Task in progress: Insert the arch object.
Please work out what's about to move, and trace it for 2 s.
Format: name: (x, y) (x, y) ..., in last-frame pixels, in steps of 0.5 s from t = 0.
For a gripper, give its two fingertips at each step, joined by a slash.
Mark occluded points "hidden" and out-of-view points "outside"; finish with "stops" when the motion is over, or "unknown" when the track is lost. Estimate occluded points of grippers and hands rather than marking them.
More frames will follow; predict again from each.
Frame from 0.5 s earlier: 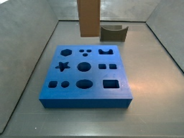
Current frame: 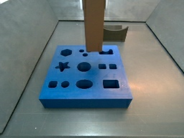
brown arch block: (94, 21) (96, 27) (99, 30) (103, 32) (107, 34)
robot gripper: (82, 9)/(106, 9) (86, 17)/(107, 17) (90, 21)/(110, 21) (94, 24)/(114, 24) (98, 28)/(117, 28)

